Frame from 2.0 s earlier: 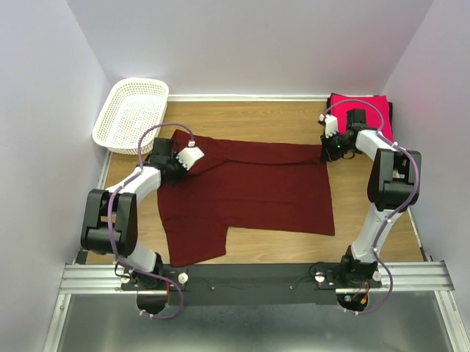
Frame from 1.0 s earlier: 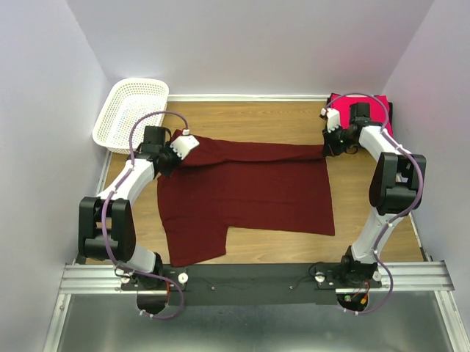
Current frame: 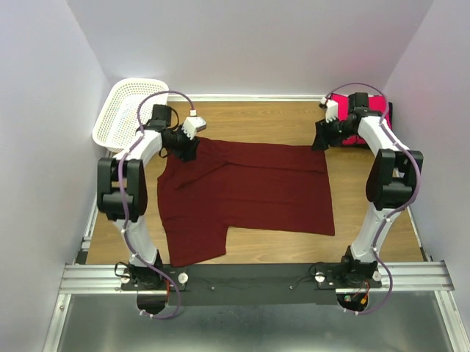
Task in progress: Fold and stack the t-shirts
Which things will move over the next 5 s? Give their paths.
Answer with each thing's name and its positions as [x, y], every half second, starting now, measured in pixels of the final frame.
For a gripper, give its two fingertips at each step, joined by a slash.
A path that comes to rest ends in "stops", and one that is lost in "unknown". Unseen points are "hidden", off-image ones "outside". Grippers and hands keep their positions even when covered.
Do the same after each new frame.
robot's left gripper: [190, 150]/[196, 158] [201, 151]/[207, 157] [209, 166]/[209, 166] [214, 181]/[215, 185] [170, 172]/[173, 174] [160, 152]/[165, 154] [174, 154]/[177, 155] [170, 181]/[176, 184] [173, 188]/[178, 190] [178, 189]/[178, 189] [178, 189]/[178, 189]
robot's right gripper: [312, 149]/[319, 146] [310, 154]/[317, 151] [311, 154]/[318, 152] [310, 154]/[317, 151] [261, 155]/[266, 152] [222, 173]/[228, 170] [221, 178]/[227, 175] [218, 183]/[226, 180] [219, 183]/[225, 181] stops

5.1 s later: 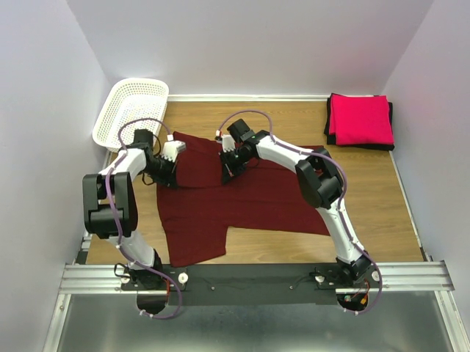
maroon t-shirt: [236, 194] [236, 194] [236, 194] [236, 194] [236, 195] [236, 195] [238, 190] [241, 178] stops
robot's left gripper: [177, 187]/[177, 187] [175, 183]/[175, 183] [176, 187]/[176, 187] [178, 194]/[178, 194] [176, 196]/[181, 201] [178, 145]/[185, 150] [181, 152]/[181, 152] [178, 136]/[182, 138] [156, 87]/[177, 103] [172, 164]/[179, 182] [170, 186]/[173, 202]
robot's right gripper: [222, 184]/[222, 184] [222, 182]/[222, 182] [223, 183]/[223, 183] [225, 185]/[225, 185] [223, 190]/[229, 187] [272, 153]/[279, 152] [302, 158]/[308, 157] [298, 142]/[310, 139] [305, 111]/[324, 100] [313, 179]/[322, 167] [327, 208]/[330, 201]

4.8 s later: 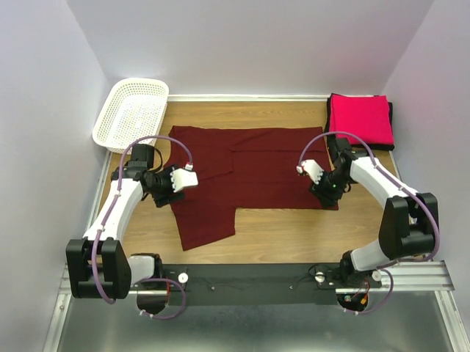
maroon t-shirt: [242, 176] [242, 176] [242, 176] [242, 176] [242, 176] [241, 178] [240, 180] [243, 175] [244, 168] stops
robot's left gripper: [172, 184]/[175, 200] [169, 191]/[171, 207] [170, 197]/[171, 208] [177, 201]/[177, 212] [178, 208]/[178, 215] [175, 211]/[175, 211] [169, 212]/[169, 212] [168, 186]/[168, 186] [172, 168]/[172, 168] [172, 161]/[172, 161] [174, 158]/[174, 158]
robot's right gripper: [324, 207]/[327, 199] [330, 214]/[332, 207] [332, 208]/[332, 208] [332, 208]/[332, 208] [332, 208]/[332, 208] [333, 208]/[333, 208] [339, 209]/[339, 209] [335, 190]/[335, 190] [331, 176]/[331, 176] [328, 169]/[328, 169] [327, 166]/[327, 166]

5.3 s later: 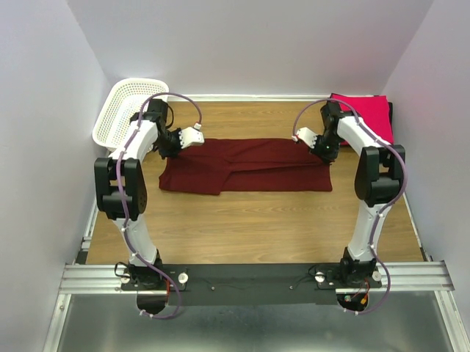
robot's left gripper: [175, 156]/[175, 156] [176, 156]/[176, 156] [176, 155]/[177, 157] [153, 165]/[156, 171] [163, 181]/[167, 185] [166, 189]/[166, 189] [158, 194]/[161, 198] [167, 200]/[170, 205] [174, 202]/[176, 206] [177, 200]/[177, 201] [178, 201]/[178, 201]
robot's right gripper: [326, 164]/[326, 164] [325, 165]/[325, 165] [323, 168]/[325, 163] [328, 164]/[335, 158] [324, 177]/[332, 176] [326, 184]/[326, 184] [325, 179]/[332, 178] [254, 183]/[258, 182] [227, 197]/[233, 196] [220, 203]/[228, 203] [213, 208]/[220, 208]

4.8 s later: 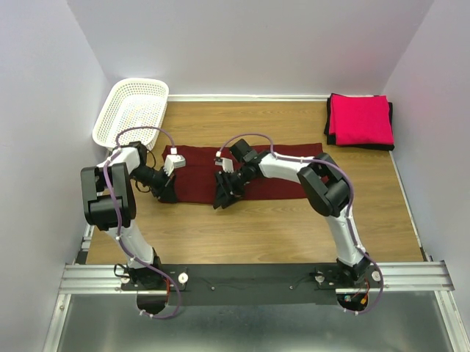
robot's left gripper: [178, 201]/[178, 201] [178, 201]/[178, 201] [176, 191]/[176, 191] [175, 184]/[177, 187] [175, 198]/[179, 203] [174, 196]/[179, 201] [171, 196]/[176, 201] [170, 198]/[176, 201] [172, 197]/[172, 197] [171, 165]/[171, 165] [175, 154]/[175, 154]
robot's right gripper: [214, 208]/[222, 208] [217, 208]/[217, 208] [217, 194]/[217, 194] [219, 192]/[225, 193] [219, 202]/[226, 203] [216, 204]/[221, 205] [218, 205]/[218, 205] [218, 205]/[218, 205] [217, 202]/[217, 202] [219, 171]/[219, 171] [221, 168]/[221, 168]

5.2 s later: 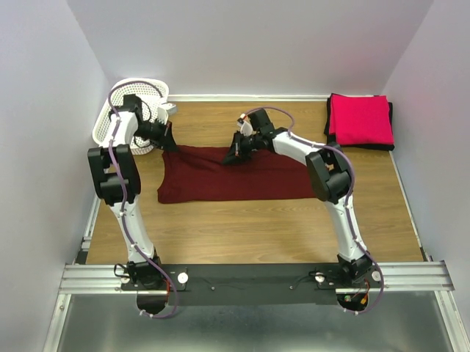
maroon t-shirt: [245, 172] [245, 173] [245, 173] [245, 173] [245, 173] [245, 172] [245, 173] [246, 175] [244, 174] [242, 177] [238, 185]
robot's left gripper: [178, 149]/[178, 149] [180, 160]/[180, 160] [175, 167]/[179, 169] [186, 154]/[188, 157] [213, 163]/[215, 164] [193, 140]/[209, 152] [184, 164]/[200, 177] [194, 136]/[208, 146] [195, 102]/[212, 114] [196, 118]/[211, 127] [212, 136]/[223, 144]
robot's right gripper: [223, 163]/[223, 163] [226, 170]/[226, 170] [223, 172]/[231, 178] [240, 151]/[243, 152] [280, 150]/[285, 150] [292, 160]/[305, 153] [301, 174]/[314, 165] [289, 209]/[299, 198] [274, 197]/[281, 188] [271, 215]/[272, 213] [251, 215]/[256, 210]

